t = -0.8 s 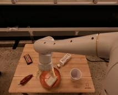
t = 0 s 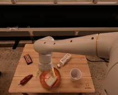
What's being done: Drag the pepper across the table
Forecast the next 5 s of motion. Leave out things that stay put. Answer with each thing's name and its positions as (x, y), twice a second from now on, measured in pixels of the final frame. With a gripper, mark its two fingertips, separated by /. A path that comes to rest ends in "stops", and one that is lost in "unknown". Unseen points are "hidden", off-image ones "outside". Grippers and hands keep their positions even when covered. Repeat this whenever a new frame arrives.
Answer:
robot's right gripper: (37, 79)/(54, 78) (37, 79)/(54, 78) (37, 79)/(54, 78) (37, 79)/(54, 78) (36, 77)/(52, 77) (26, 72)/(42, 71) (21, 73)/(37, 70) (19, 74)/(34, 71) (19, 76)/(33, 73) (21, 77)/(33, 75) (23, 77)/(35, 76)

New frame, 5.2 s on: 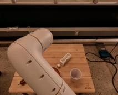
red chili pepper: (26, 80) (26, 80) (26, 80) (26, 80) (29, 83) (29, 82) (31, 75) (34, 69) (35, 66) (35, 64) (36, 63)
robot's right gripper: (24, 77)/(36, 76) (26, 76)/(38, 76) (26, 77)/(38, 77) (25, 78)/(36, 79) (27, 79)/(31, 79) (29, 77)/(30, 77) (32, 70)/(33, 70) (34, 65)/(35, 65) (34, 61)/(36, 61) (30, 59)/(40, 59) (30, 59)/(40, 59)

